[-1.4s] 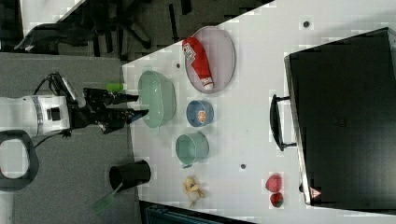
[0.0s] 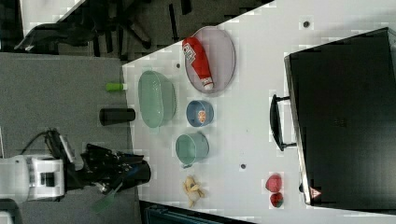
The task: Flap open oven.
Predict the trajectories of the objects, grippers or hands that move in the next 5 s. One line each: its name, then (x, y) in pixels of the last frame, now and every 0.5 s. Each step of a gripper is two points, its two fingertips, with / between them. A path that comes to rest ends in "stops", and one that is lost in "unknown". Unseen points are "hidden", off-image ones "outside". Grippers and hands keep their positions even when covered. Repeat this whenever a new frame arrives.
oven door with black handle: (296, 124) (296, 124) (296, 124) (296, 124) (296, 124) (296, 124) (296, 124) (292, 123) (285, 122) (280, 121) (282, 120)
black robot gripper: (144, 157)/(139, 169) (170, 154)/(173, 160) (211, 144)/(217, 149) (246, 136)/(252, 140) (272, 130)/(277, 132) (286, 127)/(291, 127) (288, 125)/(293, 125) (282, 123)/(286, 123) (269, 122)/(272, 121) (259, 121)/(262, 121) (264, 124)/(266, 123)

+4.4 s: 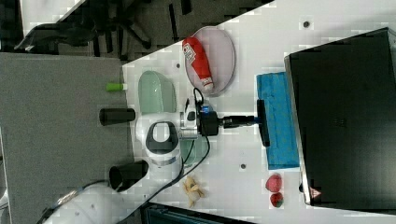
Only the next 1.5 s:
black robot gripper: (259, 121)/(261, 120) (263, 123)/(265, 123) (266, 126)/(268, 124) (267, 127)/(269, 124)

